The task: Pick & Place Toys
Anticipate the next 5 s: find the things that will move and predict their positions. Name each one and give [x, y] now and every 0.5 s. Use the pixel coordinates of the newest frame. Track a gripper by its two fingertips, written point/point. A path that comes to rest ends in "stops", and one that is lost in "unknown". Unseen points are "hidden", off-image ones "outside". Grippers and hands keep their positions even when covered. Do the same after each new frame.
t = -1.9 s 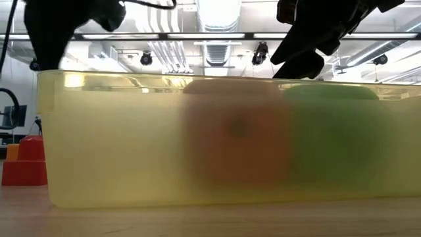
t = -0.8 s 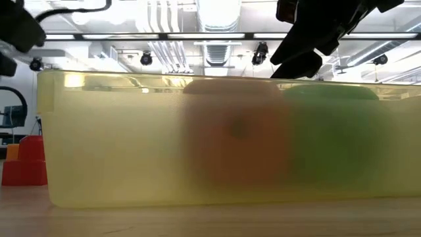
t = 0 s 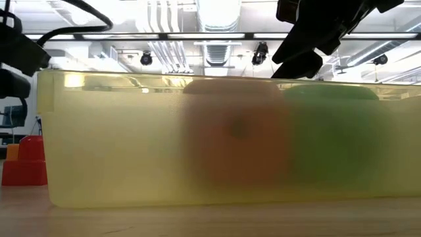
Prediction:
robot's left gripper: outside outside outside [11, 78]/outside outside outside outside outside outside outside [164, 41]/[172, 9]
robot's right gripper: [274, 62]/[270, 83] [274, 62]/[270, 83] [272, 59]/[268, 81] [253, 28]/[251, 58] outside outside outside outside outside outside [224, 13]/[225, 21]

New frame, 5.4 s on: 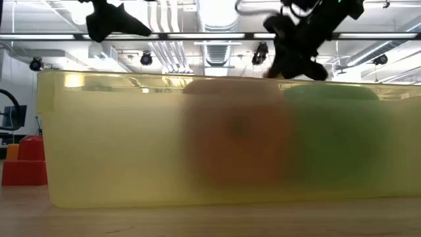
robot's left gripper: [150, 32]/[154, 0] [136, 29]/outside [135, 31]/outside stops
robot's right gripper: [268, 81]/[272, 85] [285, 109]/[289, 111] [279, 123]/[284, 124] [290, 130]/[294, 130] [293, 133]/[297, 133] [294, 135]/[298, 135] [298, 139]/[304, 139] [294, 140]/[306, 139] [294, 130]/[306, 130] [291, 115]/[302, 115] [252, 101]/[264, 107]

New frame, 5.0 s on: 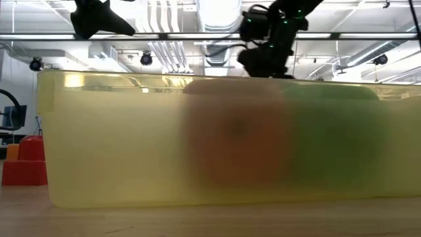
robot's left gripper: [134, 32]/[133, 1] [126, 28]/outside [114, 24]/outside [113, 24]/outside [113, 24]/outside [113, 24]/outside [112, 24]/outside [112, 24]/outside [112, 28]/outside [111, 30]/outside [111, 31]/outside
robot's right gripper: [252, 101]/[264, 107] [236, 129]/[247, 131] [224, 140]/[236, 141] [228, 150]/[239, 149] [231, 150]/[237, 149] [236, 149]/[242, 149] [243, 115]/[248, 116] [267, 96]/[273, 97] [294, 129]/[300, 128] [299, 140]/[305, 139] [297, 140]/[303, 139]

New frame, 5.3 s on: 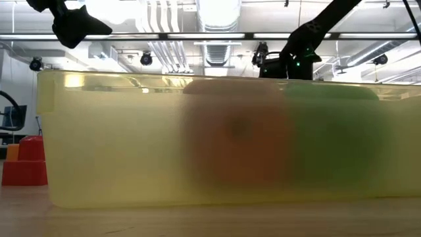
robot's left gripper: [111, 30]/outside [111, 30]/outside [111, 30]/outside [111, 30]/outside [112, 15]/outside [104, 5]/outside [103, 5]/outside [103, 6]/outside stops
robot's right gripper: [297, 140]/[304, 140] [291, 140]/[308, 139] [293, 126]/[309, 126] [280, 96]/[279, 100] [225, 67]/[220, 66] [200, 105]/[197, 97] [201, 135]/[197, 121] [203, 139]/[199, 127] [198, 133]/[197, 130] [196, 120]/[195, 119] [203, 92]/[203, 91]

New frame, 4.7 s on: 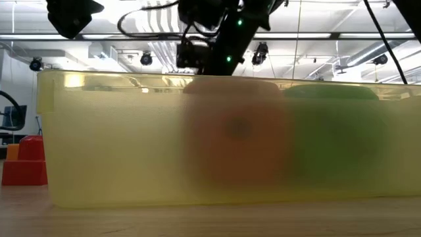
translucent yellow container: [240, 140] [240, 140] [240, 140] [240, 140] [240, 140] [240, 140] [240, 140] [243, 140] [257, 140] [267, 140] [270, 140]
green die with black dots: hidden hidden hidden [188, 51] [175, 55] [163, 48] [150, 46] [144, 50] [166, 71] [178, 75] [180, 79]
red die: [236, 134] [236, 134] [236, 134] [236, 134] [236, 134] [235, 133] [235, 132] [240, 132] [263, 133] [271, 134] [273, 134]
green die: [337, 136] [337, 136] [337, 136] [337, 136] [337, 136] [337, 136] [337, 136] [341, 136] [357, 136] stops
robot's left gripper: [102, 7]/outside [102, 9]/outside [102, 9]/outside [101, 9]/outside [100, 12]/outside [97, 15]/outside stops
robot's right gripper: [196, 112]/[196, 110] [206, 74]/[206, 73] [213, 54]/[213, 54] [204, 18]/[205, 19] [196, 29]/[197, 29] [184, 22]/[185, 22] outside [176, 19]/[177, 19] [195, 35]/[195, 35] [208, 42]/[207, 42] [214, 54]/[214, 54]

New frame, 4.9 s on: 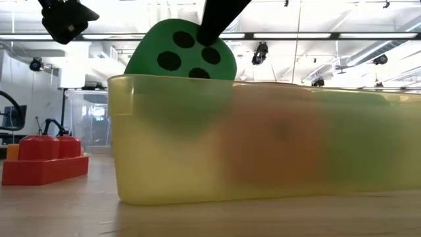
green die with black dots: [180, 78] [180, 80] [180, 82] [180, 82] [178, 84] [179, 81] [184, 72] stops
red die: [273, 134] [274, 134] [275, 134] [275, 134] [275, 134] [277, 131] [282, 129] stops
robot's left gripper: [97, 15]/outside [97, 15]/outside [97, 15]/outside [97, 15]/outside [97, 15]/outside [97, 15]/outside [97, 16]/outside [97, 16]/outside [107, 31]/outside [124, 25]/outside [130, 23]/outside
robot's right gripper: [212, 52]/[212, 52] [216, 60]/[216, 60] [219, 62]/[219, 62] [217, 58]/[217, 58] [220, 56]/[213, 61] [224, 44]/[216, 53] [233, 33]/[226, 44] outside/[225, 14] outside outside/[294, 2] outside/[295, 22]

